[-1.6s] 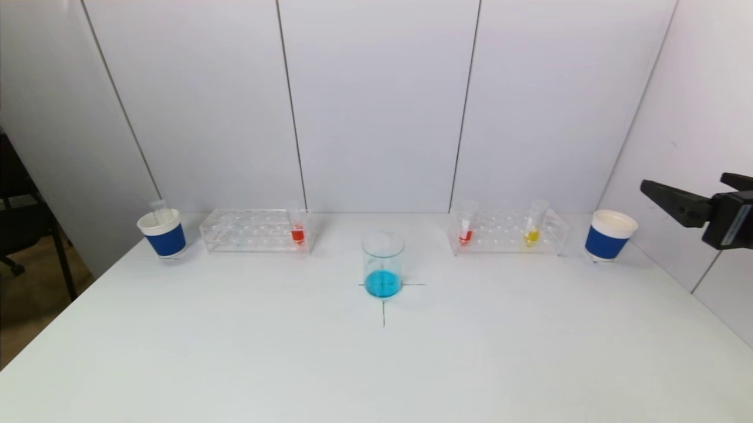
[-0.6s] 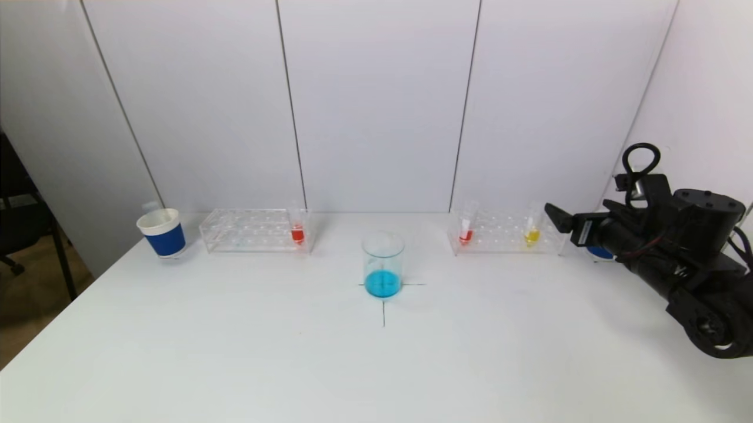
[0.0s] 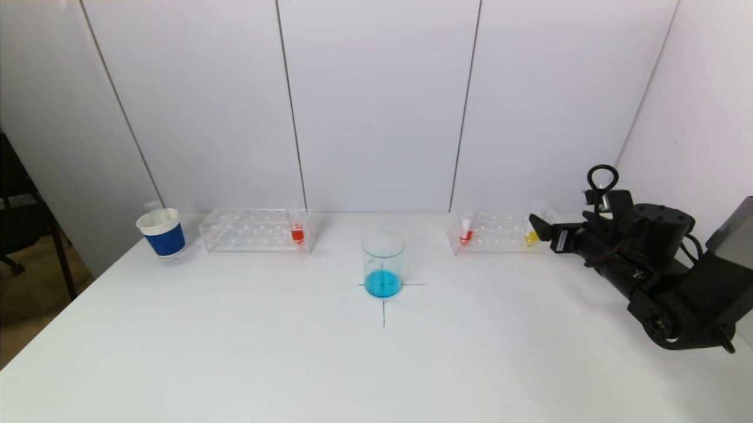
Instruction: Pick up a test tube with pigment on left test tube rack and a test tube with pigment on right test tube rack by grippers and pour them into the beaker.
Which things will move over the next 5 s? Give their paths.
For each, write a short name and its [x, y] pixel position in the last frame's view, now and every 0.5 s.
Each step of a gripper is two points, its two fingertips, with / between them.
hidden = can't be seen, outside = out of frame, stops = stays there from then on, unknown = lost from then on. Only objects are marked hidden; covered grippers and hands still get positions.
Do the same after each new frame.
robot's right gripper: [536, 219]/[584, 220] [530, 219]/[576, 220] [526, 217]/[571, 218] [523, 215]/[566, 215] [519, 216]/[562, 217] [518, 215]/[561, 216] [517, 215]/[560, 215] [517, 213]/[559, 214] [516, 214]/[558, 214] [517, 214]/[555, 215] [530, 214]/[541, 214]

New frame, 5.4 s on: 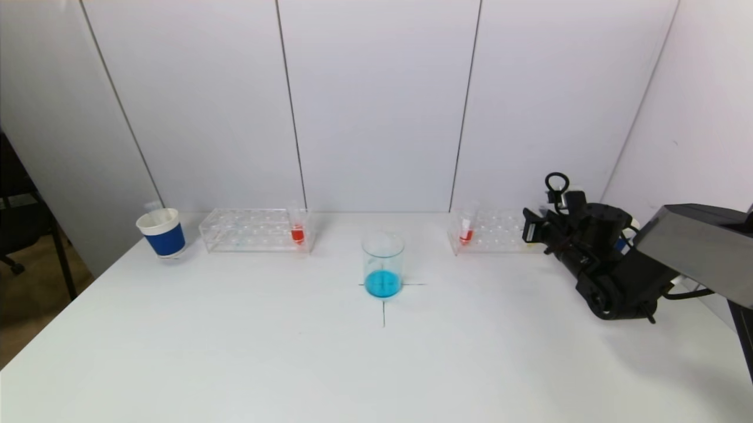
test tube with yellow pigment: [535, 224] [538, 219] [543, 213] [556, 193] [572, 157] [546, 135] [514, 114] [480, 130] [449, 148] [425, 165] [411, 184]
robot's right gripper: [530, 215]/[541, 215] [531, 212]/[543, 212] [537, 203]/[549, 202] [548, 183]/[561, 182] [559, 146]/[573, 145] [548, 111]/[563, 110] [500, 105]/[512, 98] [457, 132]/[464, 122] [432, 153]/[437, 141] [412, 167]/[416, 154] [399, 191]/[402, 178]

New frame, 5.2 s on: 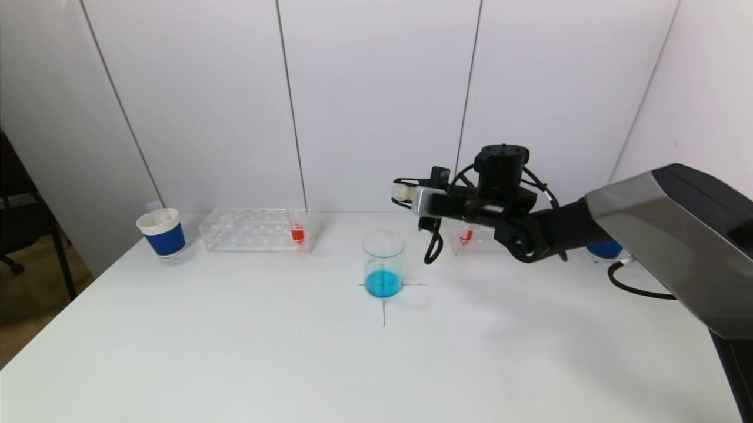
test tube with yellow pigment: [407, 192] [403, 198] [399, 199] [397, 198] [397, 196] [399, 197] [399, 195] [399, 192] [402, 189] [407, 186] [427, 178]
robot's right gripper: [397, 197]/[400, 184] [392, 205]/[393, 192] [387, 206]/[388, 193] [385, 206]/[385, 194] [385, 202]/[385, 190] [387, 203]/[387, 192] [387, 203]/[387, 192] [388, 199]/[387, 189] [389, 196]/[387, 187] [392, 196]/[392, 185] [407, 180]/[412, 168]

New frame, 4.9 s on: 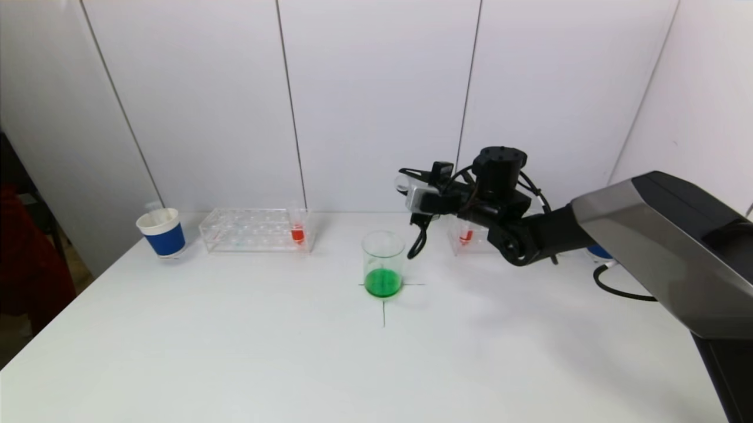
test tube with yellow pigment: [411, 184] [473, 161] [535, 138] [584, 130] [606, 153] [629, 176] [635, 196] [627, 211] [619, 222] [617, 226] [616, 230]
robot's right gripper: [403, 186]/[406, 174] [424, 156]/[434, 147] [494, 121]/[507, 119] [603, 114]/[618, 115] [641, 139]/[656, 140] [627, 161]/[641, 162] [626, 185]/[639, 186] [619, 194]/[632, 195] [612, 207]/[624, 208] [612, 207]/[625, 208] [606, 205]/[634, 207]

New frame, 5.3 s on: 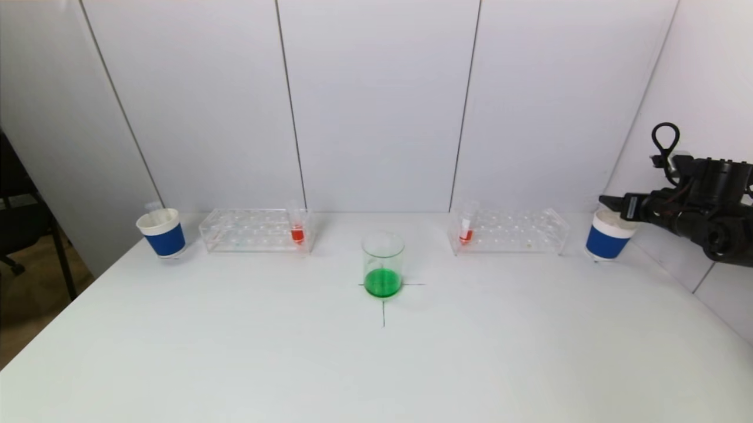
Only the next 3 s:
robot's right gripper: [601, 201]/[645, 204] [603, 178]/[658, 180] [628, 194]/[704, 193] [752, 284]/outside outside outside outside

